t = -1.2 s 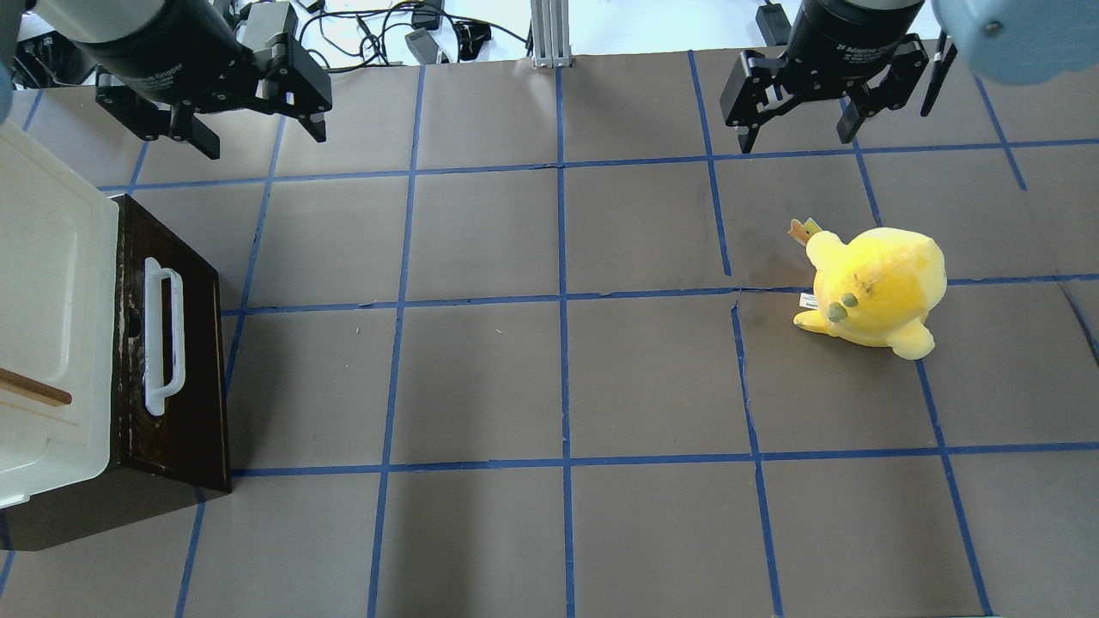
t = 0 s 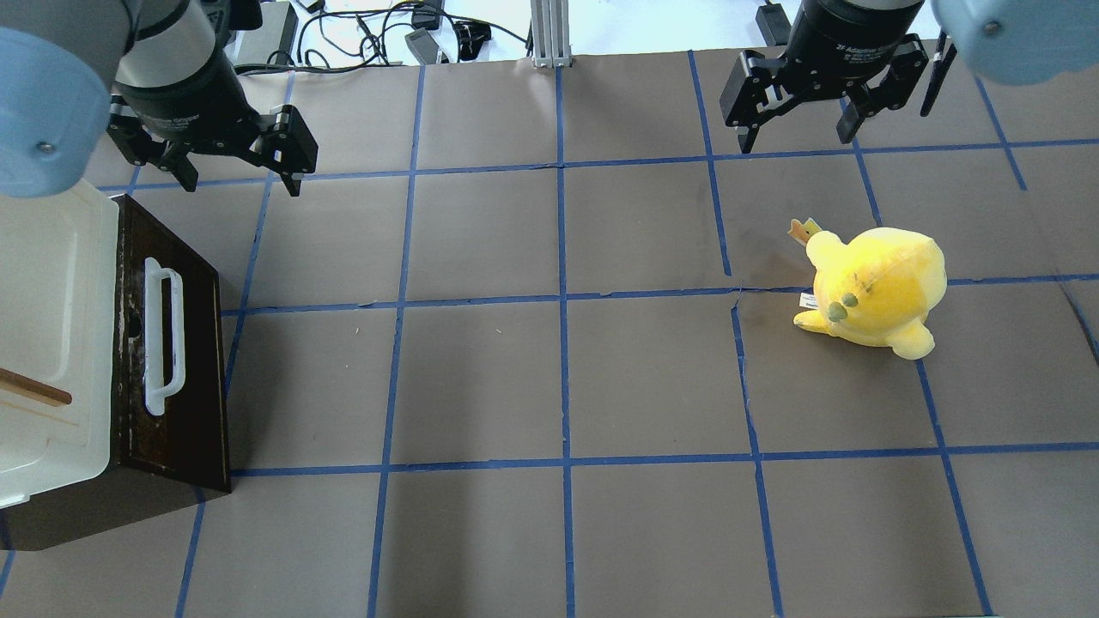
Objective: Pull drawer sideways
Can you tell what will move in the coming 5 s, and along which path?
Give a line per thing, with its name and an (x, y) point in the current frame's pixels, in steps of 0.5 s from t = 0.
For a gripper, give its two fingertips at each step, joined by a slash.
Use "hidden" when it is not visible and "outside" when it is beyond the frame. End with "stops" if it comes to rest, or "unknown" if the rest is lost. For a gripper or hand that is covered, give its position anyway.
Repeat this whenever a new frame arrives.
robot's left gripper: (201, 189)/(295, 192) (229, 244)/(312, 247) (216, 265)/(295, 281) (195, 267)/(270, 293) (191, 279)/(261, 308) (186, 290)/(250, 321) (165, 277)/(226, 315) (147, 292)/(207, 332) (142, 299)/(199, 338) stops

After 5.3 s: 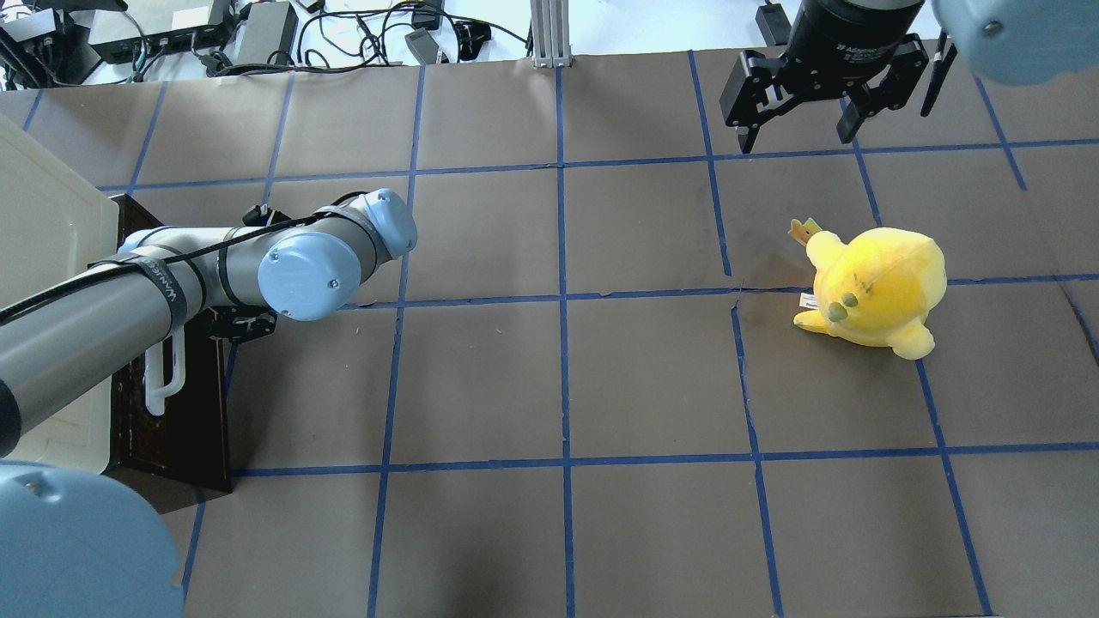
robot's left gripper: (142, 310)/(186, 338) (145, 313)/(183, 337) (145, 311)/(181, 335) (148, 314)/(180, 334) (153, 318)/(177, 333) (157, 320)/(173, 330) (158, 317)/(173, 327) (161, 312)/(176, 322) (169, 311)/(184, 321) (178, 309)/(193, 319) (198, 303)/(213, 312)

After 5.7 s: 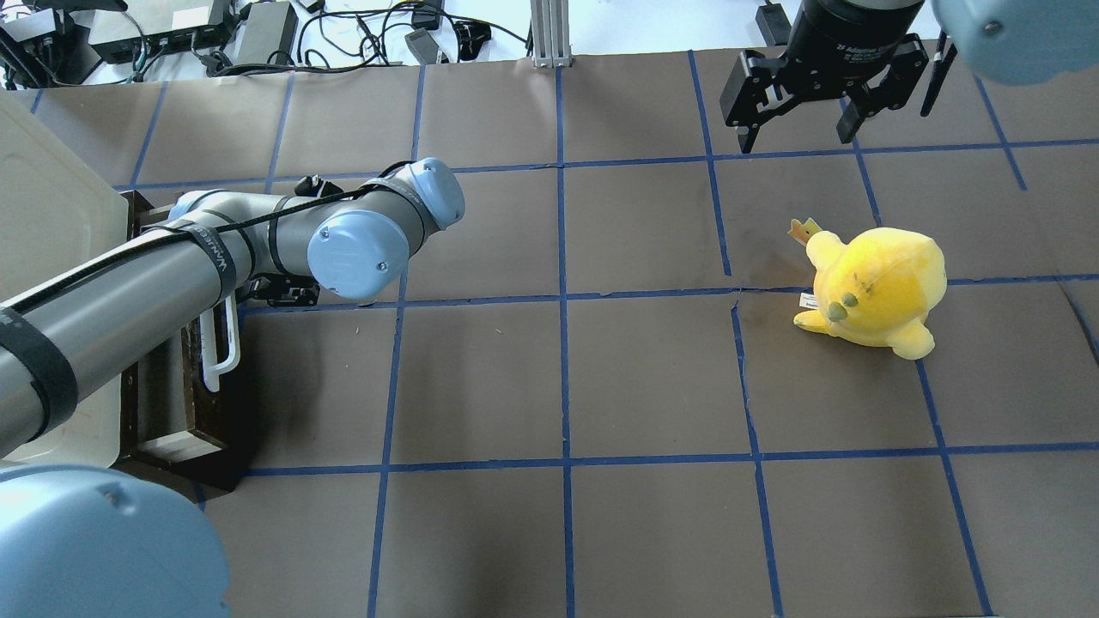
robot's left gripper: (216, 290)/(231, 300) (228, 282)/(243, 291) (237, 275)/(252, 285) (248, 268)/(259, 275) (257, 270)/(260, 272) (247, 270)/(269, 285) (244, 283)/(265, 298) (242, 275)/(264, 290) (238, 282)/(260, 297) (232, 287)/(255, 302) (231, 289)/(254, 305)

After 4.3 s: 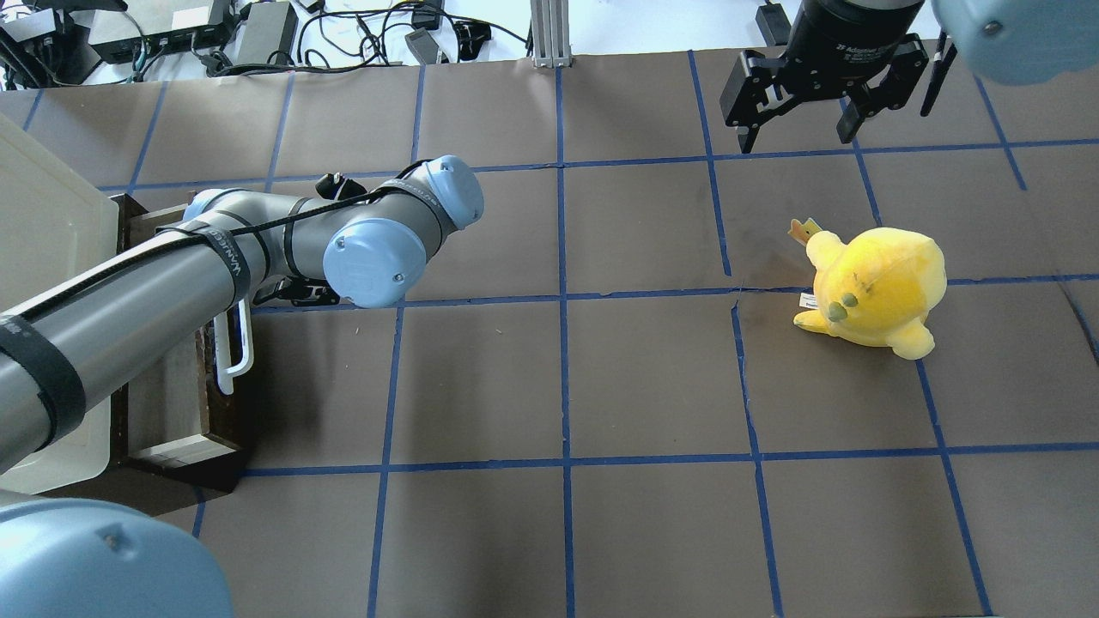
robot's left gripper: (233, 284)/(255, 299) (232, 289)/(255, 305) (227, 287)/(250, 302) (228, 288)/(246, 300) (229, 286)/(244, 296) (233, 282)/(247, 292) (251, 281)/(265, 291) (258, 280)/(276, 294) (242, 269)/(288, 303) (247, 249)/(297, 281) (277, 204)/(352, 232)

